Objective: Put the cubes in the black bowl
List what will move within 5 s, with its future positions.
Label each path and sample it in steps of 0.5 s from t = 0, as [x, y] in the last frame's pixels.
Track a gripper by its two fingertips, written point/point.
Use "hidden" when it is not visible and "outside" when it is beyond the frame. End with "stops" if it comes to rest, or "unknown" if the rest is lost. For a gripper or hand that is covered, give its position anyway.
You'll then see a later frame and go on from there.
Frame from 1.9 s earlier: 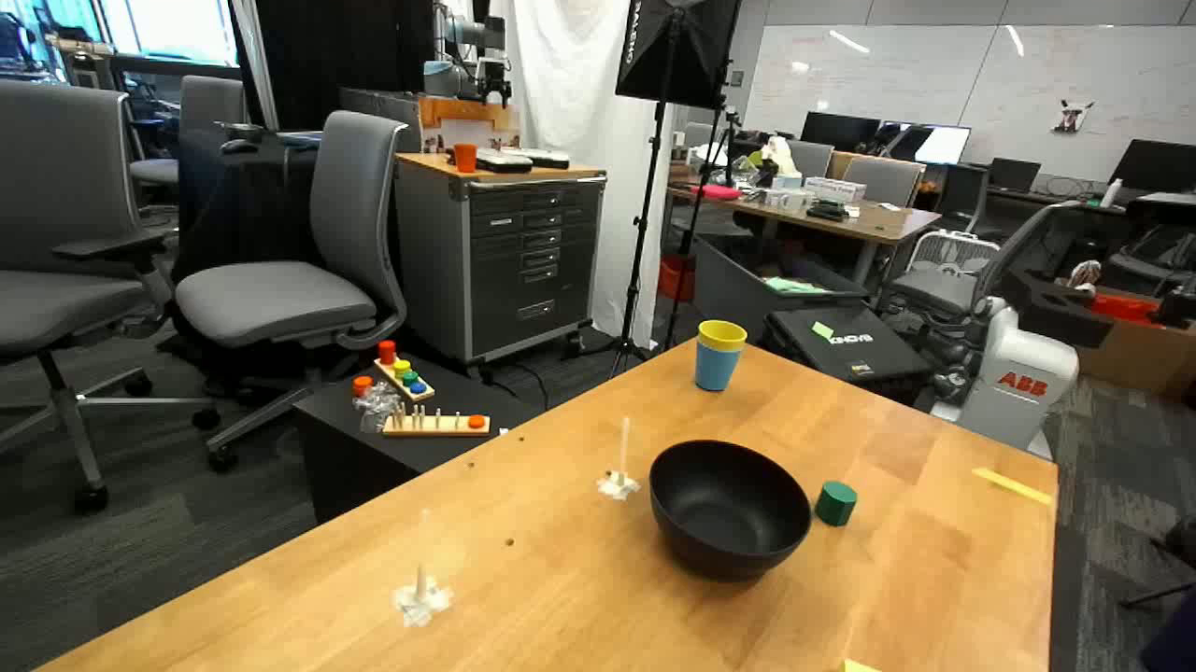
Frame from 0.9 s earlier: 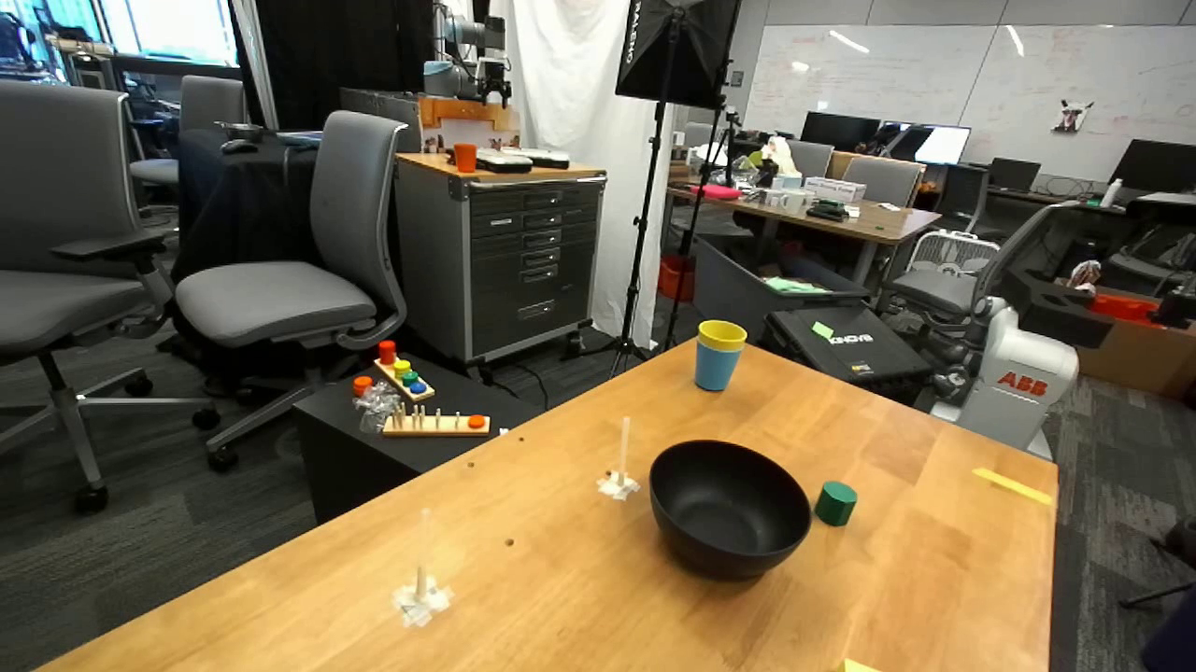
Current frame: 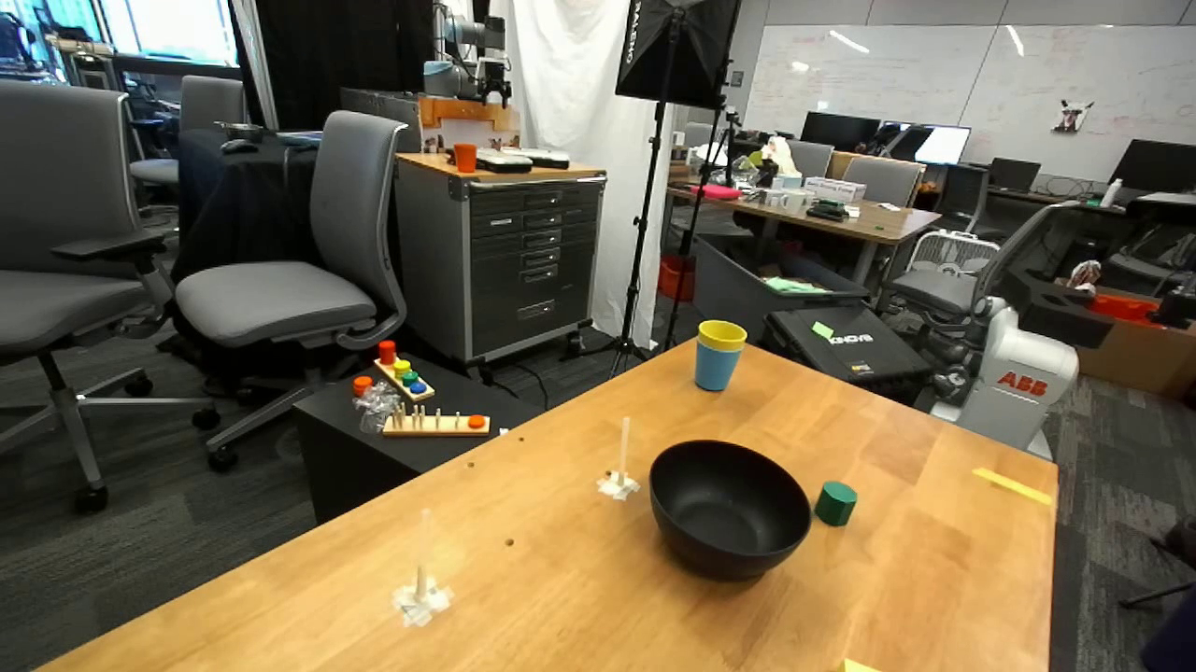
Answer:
yellow cube: [860, 670] [860, 670] [860, 670] [860, 670] [860, 670] [860, 670] hidden hidden hidden hidden [850, 637]
gripper: outside outside [1178, 373]/outside [1088, 454]/[1097, 516] [997, 521]/[990, 595] [943, 575]/[931, 657] [906, 620]/outside [864, 622]/outside [850, 652]/outside outside [833, 615]/[823, 642]

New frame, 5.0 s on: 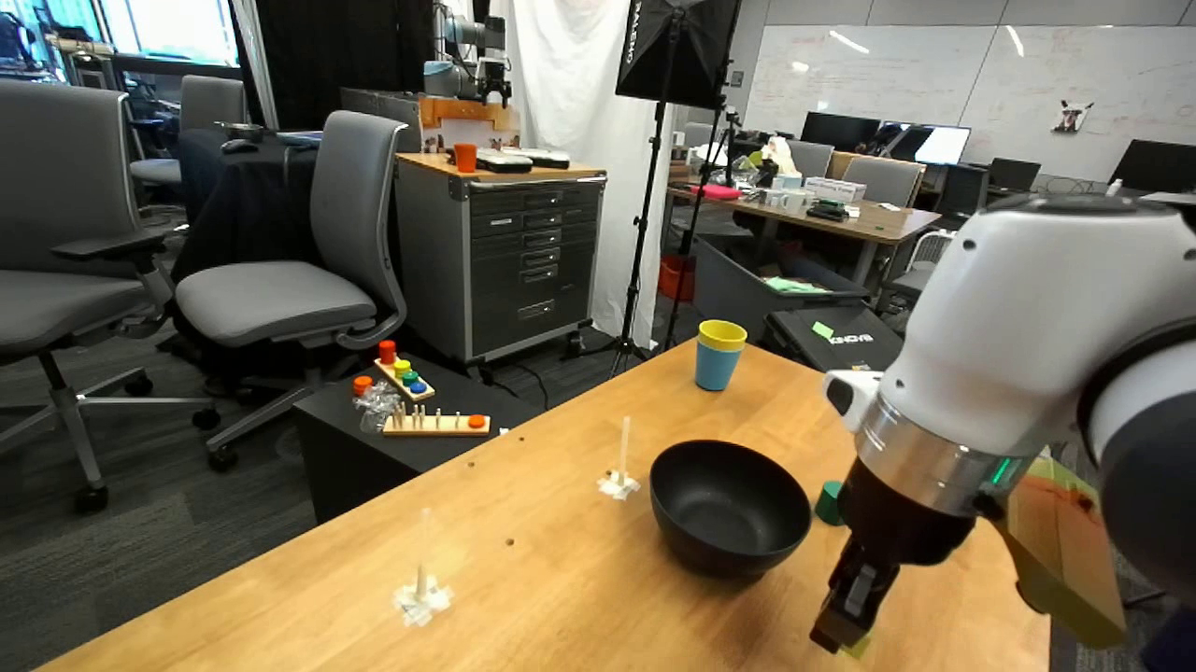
yellow cube: [850, 637] [794, 495] [777, 480] [770, 496] [763, 512] [746, 527] stops
gripper: [833, 615]/[823, 642] [780, 479]/[762, 493] [771, 470]/[751, 480] [766, 500]/[745, 511] [756, 511]/[736, 522] [761, 508]/[723, 529] [756, 477]/[694, 508] [754, 419]/[691, 450] [849, 369]/[799, 400] [911, 326]/[859, 346] [945, 341]/[890, 360]

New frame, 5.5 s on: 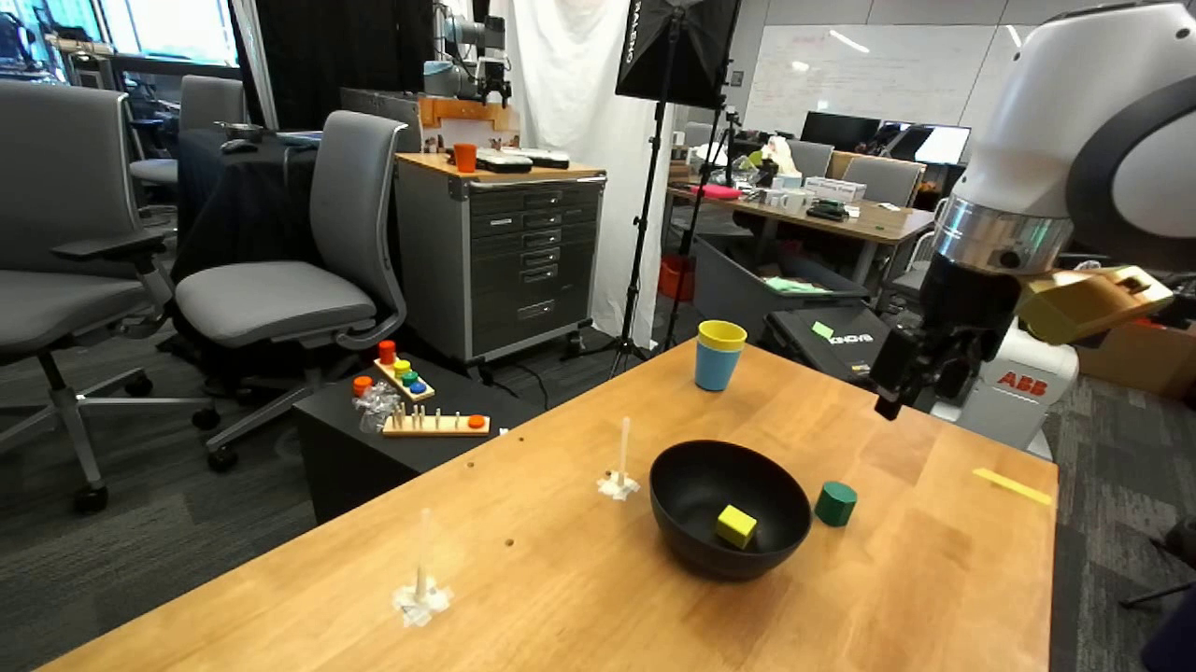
green cylinder block: [835, 502] [835, 502] [835, 502] [835, 502] [835, 502] [835, 502] [830, 491] [820, 464] [809, 435] [805, 505] [781, 538]
gripper: [942, 393]/[887, 414] [917, 432]/[863, 453] [881, 455]/[830, 476] [869, 469]/[819, 492] [867, 482]/[820, 505] [849, 492]/[827, 504] [846, 486]/[823, 498] [827, 424]/[804, 434] [822, 425]/[800, 438] [824, 493]/[803, 510] [792, 534]/[770, 554]

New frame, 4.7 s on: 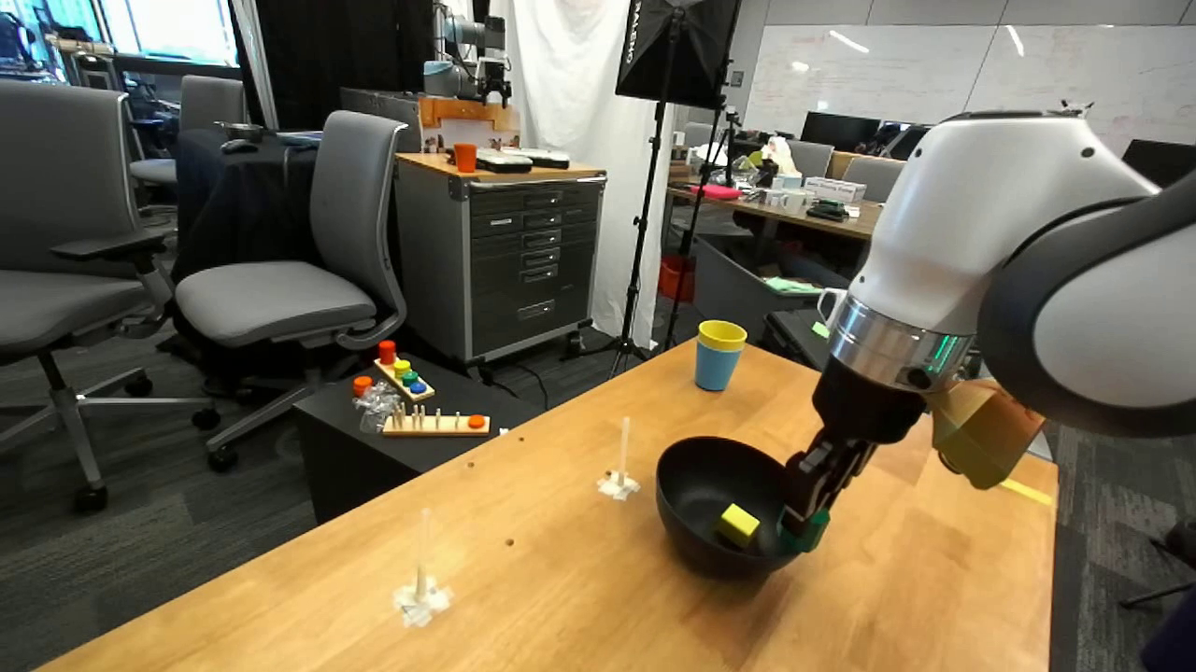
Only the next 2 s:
green cylinder block: [804, 528] [770, 542] [753, 534] [737, 524] [721, 513]
gripper: [815, 510]/[793, 528] [778, 537]/[755, 557] [763, 522]/[729, 549] [769, 495]/[718, 532] [836, 436]/[803, 474]

